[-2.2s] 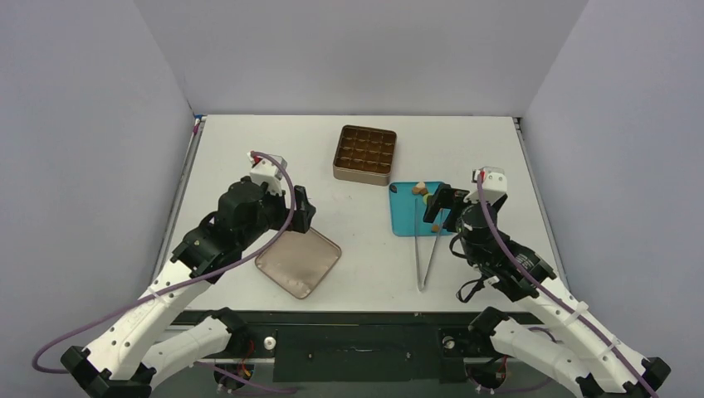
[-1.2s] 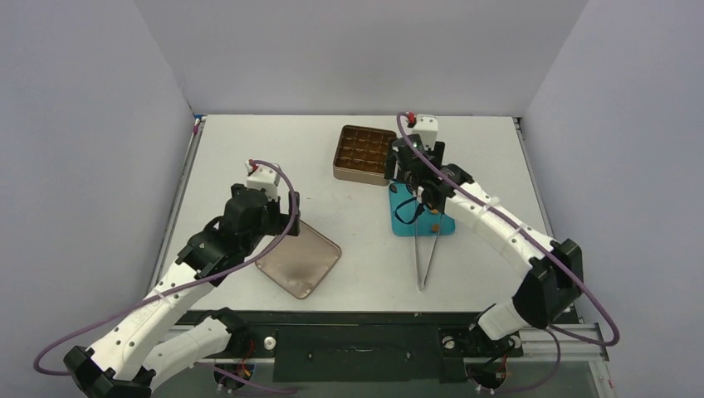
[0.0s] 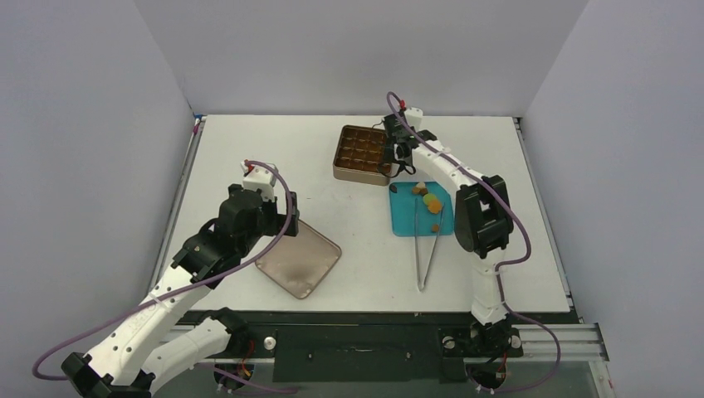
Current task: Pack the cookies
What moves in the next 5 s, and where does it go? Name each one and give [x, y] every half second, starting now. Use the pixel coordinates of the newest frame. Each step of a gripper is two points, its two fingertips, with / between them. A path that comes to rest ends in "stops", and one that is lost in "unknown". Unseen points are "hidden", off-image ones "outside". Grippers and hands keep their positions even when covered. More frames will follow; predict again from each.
gold cookie tin with brown compartments: [365, 154] [365, 154] [364, 154] [360, 155] [351, 167] [350, 191] [349, 209] [350, 218] stops
robot's right gripper: [391, 156]/[398, 158] [390, 160]/[394, 161] [389, 158]/[390, 158] [388, 158]/[388, 158] [375, 170]/[375, 170] [379, 192]/[379, 192] [377, 209]/[377, 209] [382, 218]/[390, 218] [403, 223]/[429, 225] [414, 236]/[441, 243] [409, 238]/[435, 244]

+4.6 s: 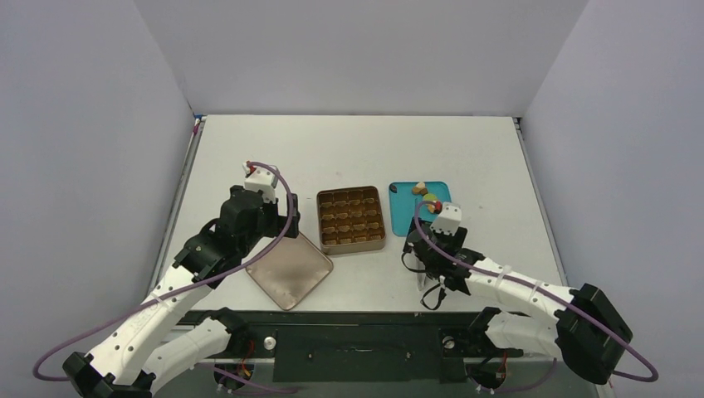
metal tongs: [426, 244] [426, 244] [426, 244] [426, 244] [426, 244] [428, 244] [430, 233] [436, 222] [439, 223] [439, 230] [439, 234]
robot's right gripper: [412, 237]/[439, 245] [409, 238]/[434, 244] [410, 236]/[433, 243] [413, 240]/[435, 246] [415, 241]/[431, 245] [420, 242]/[429, 245] [419, 228]/[429, 230] [425, 224]/[435, 226] [427, 231]/[438, 232] [428, 240]/[438, 242] [430, 244]/[435, 245]

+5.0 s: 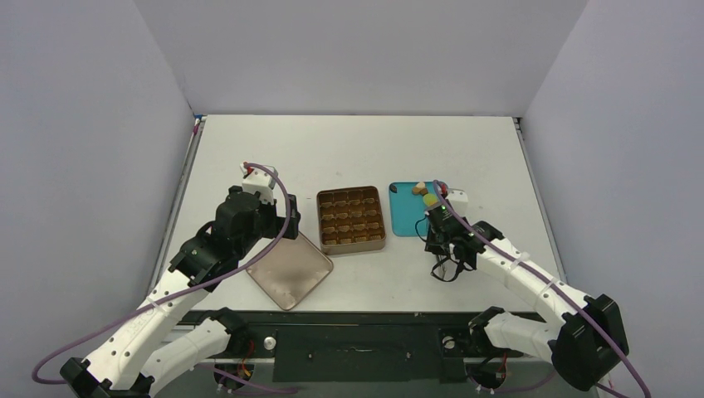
metal tongs: [439, 234] [433, 226] [407, 214] [374, 207] [349, 209] [343, 214] [341, 215] [341, 216] [352, 211] [387, 204] [416, 205]
robot's right gripper: [430, 244]/[436, 245] [428, 238]/[433, 239] [400, 212]/[405, 213] [360, 201]/[365, 201] [340, 208]/[345, 207] [334, 212]/[338, 211] [332, 211]/[337, 210] [332, 213]/[339, 212] [337, 212]/[345, 210] [381, 199]/[390, 199] [418, 203]/[427, 205]

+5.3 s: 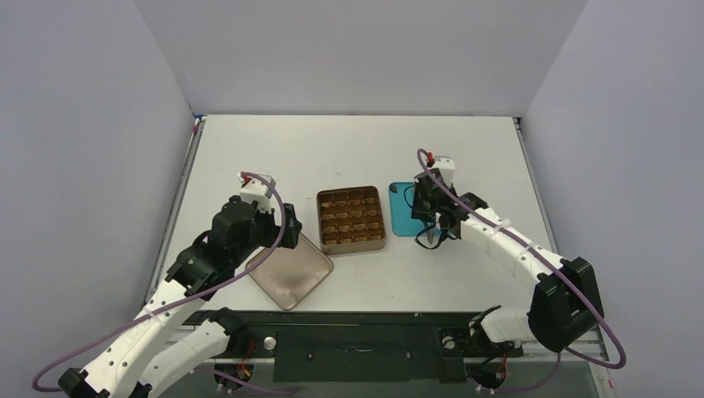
metal tongs: [426, 208] [422, 211] [421, 213] [418, 215] [414, 210] [386, 206] [374, 211] [363, 216] [355, 219] stops
small golden-brown cookie: hidden hidden hidden hidden [409, 180] [375, 173] [362, 180] [349, 187] [341, 192] [341, 195] [341, 202]
robot's right gripper: [418, 210]/[428, 211] [413, 213]/[423, 215] [413, 215]/[422, 217] [411, 214]/[416, 215] [406, 208]/[411, 209] [379, 204]/[384, 204] [354, 218]/[359, 217] [351, 218]/[356, 217] stops

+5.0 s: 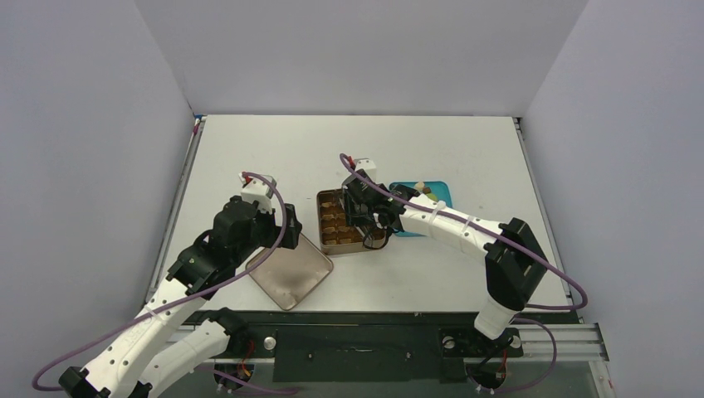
metal tongs: [355, 219] [375, 213] [399, 208] [422, 202] [433, 206] [435, 206] [434, 208] [432, 206] [414, 199] [390, 205] [368, 214]
small golden-brown cookie: [427, 190] hidden hidden hidden hidden hidden hidden hidden [399, 170] [379, 181] [357, 193]
robot's right gripper: [347, 218]/[356, 217] [359, 200]/[368, 200] [381, 207]/[391, 207] [414, 199]/[425, 201] [428, 204]/[439, 207] [428, 206]/[438, 208] [426, 206]/[435, 208] [427, 204]/[432, 205] [409, 194]/[414, 195] [376, 202]/[380, 202] [363, 215]/[368, 214]

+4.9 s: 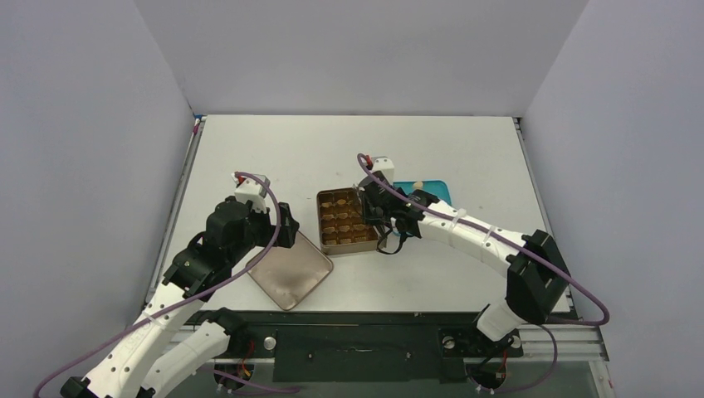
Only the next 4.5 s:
metal tongs: [368, 213] [367, 218] [370, 213] [389, 202] [417, 200] [422, 202] [424, 205] [422, 208] [422, 206] [418, 202]
robot's right gripper: [363, 214]/[368, 214] [362, 216]/[368, 216] [359, 217]/[368, 216] [387, 195]/[397, 196] [411, 196]/[423, 198] [413, 199]/[426, 202] [414, 202]/[426, 205] [414, 205]/[423, 207] [415, 204]/[421, 205] [411, 201]/[418, 202]

